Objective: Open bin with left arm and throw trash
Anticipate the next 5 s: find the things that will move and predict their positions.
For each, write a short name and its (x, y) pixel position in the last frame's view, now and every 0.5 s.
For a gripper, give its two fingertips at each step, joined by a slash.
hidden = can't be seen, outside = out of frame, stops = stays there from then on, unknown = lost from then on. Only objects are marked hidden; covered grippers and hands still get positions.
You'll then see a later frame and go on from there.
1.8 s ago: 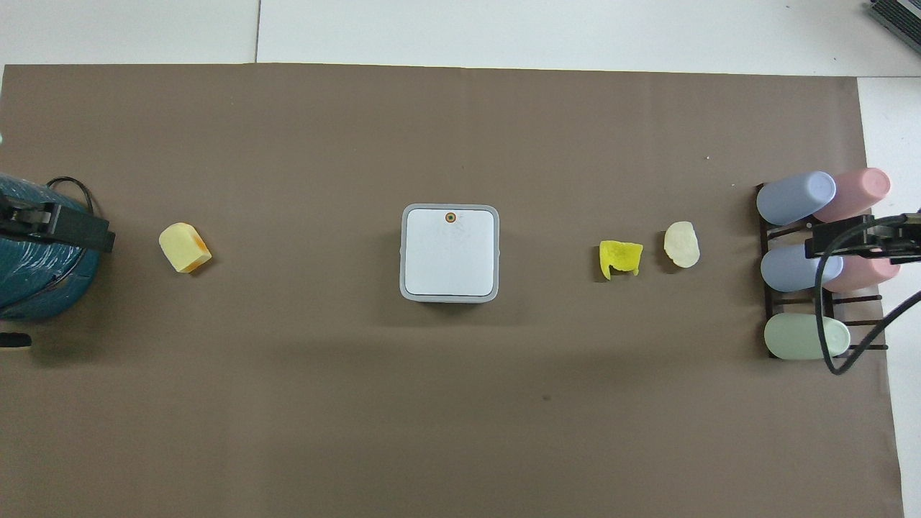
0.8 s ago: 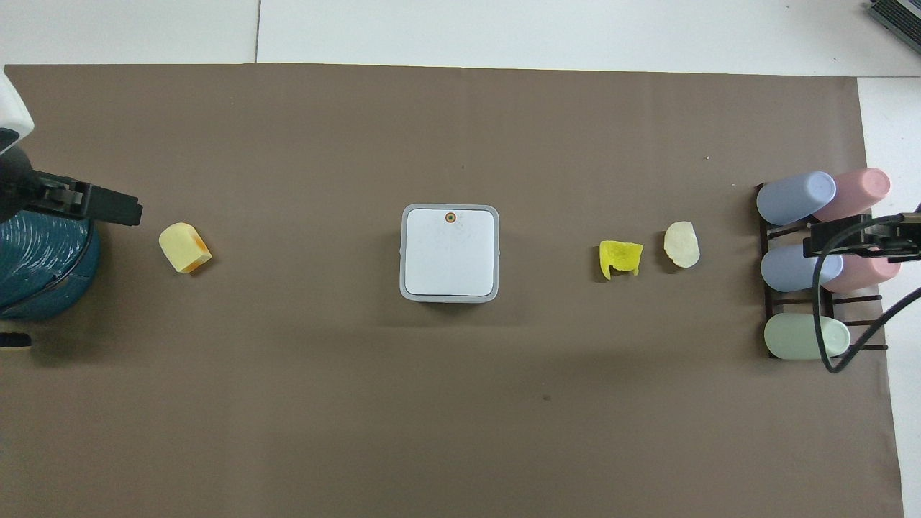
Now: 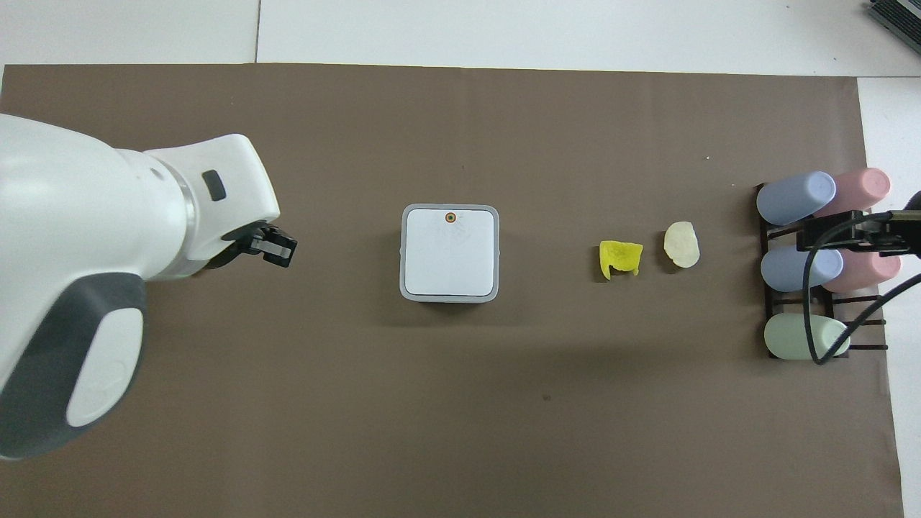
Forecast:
white bin lid: (450, 253) (450, 253) (450, 253) (450, 253) (450, 253) (450, 253) (450, 259) (449, 283) stops
pale cream food scrap: (681, 243) (681, 243) (681, 243) (681, 243) (680, 242) (681, 238) (702, 224) (645, 222) (570, 203) (479, 224) (468, 255)
robot's left gripper: (271, 233)/(270, 233) (386, 225)/(385, 224) (420, 221)/(419, 220) (439, 211)/(438, 211) (461, 211)/(460, 211) (461, 215)/(461, 215) (433, 240)/(432, 240) (366, 253)/(344, 246) (291, 222)/(228, 217) (236, 224)/(179, 221) (198, 230)/(145, 222)
robot's right gripper: (882, 247)/(804, 242) (825, 229)/(758, 226) (751, 221)/(697, 220) (720, 238)/(672, 239) (704, 249)/(672, 250) (688, 240)/(679, 240) (709, 234)/(702, 233) (624, 229)/(618, 225) (499, 222)/(494, 218) (464, 251)/(457, 244) (487, 260)/(449, 225)

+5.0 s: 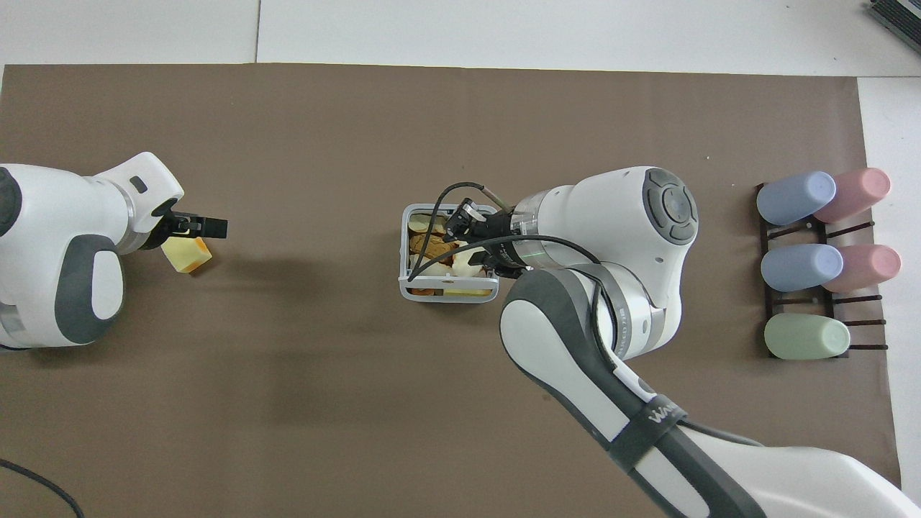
yellow-orange fruit chunk: (184, 248) (187, 248) (203, 245) (294, 229) (384, 226) (426, 239) (425, 249) stops
yellow-green vegetable scrap: hidden hidden (620, 258) (623, 258) (629, 261) (638, 258) (616, 248) (538, 239) (460, 242) (462, 230) (464, 226)
robot's left gripper: (198, 230)/(145, 222) (204, 244)/(166, 232) (216, 225)/(213, 223) (289, 207)/(287, 206) (388, 206)/(385, 205) (456, 220)/(430, 219) (402, 226)/(346, 219) (224, 226)/(156, 224) (147, 233)/(65, 230) (119, 221)/(29, 218) (120, 214)/(31, 210)
robot's right gripper: (487, 260)/(449, 225) (608, 211)/(557, 194) (659, 244)/(610, 244) (649, 254)/(602, 255) (634, 260)/(617, 260) (632, 252)/(629, 252) (614, 231)/(611, 231) (492, 231)/(489, 229) (464, 253)/(447, 240) (483, 255)/(438, 224) (624, 187)/(566, 174)

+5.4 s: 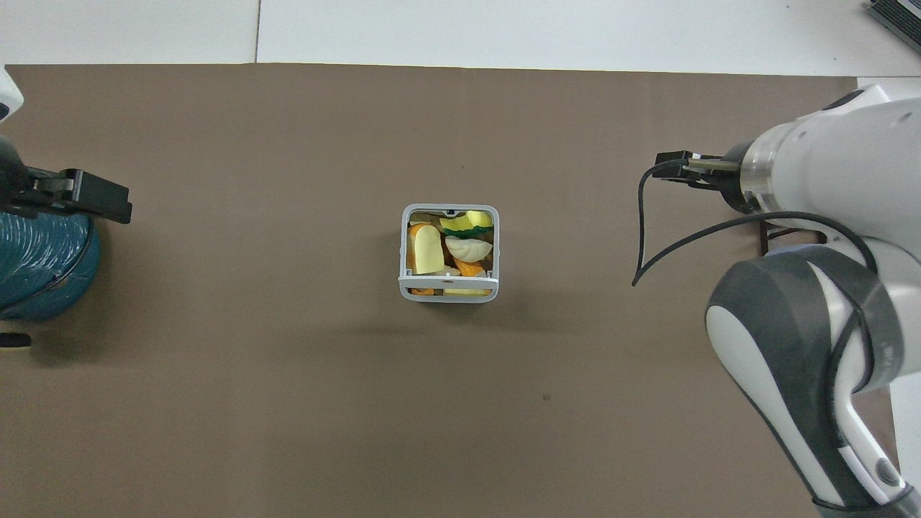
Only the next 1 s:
robot's left gripper: (120, 212)/(31, 209) (109, 211)/(20, 209) (96, 203)/(7, 202)
robot's right gripper: (740, 186)/(669, 172) (825, 204)/(748, 181) outside/(847, 199)

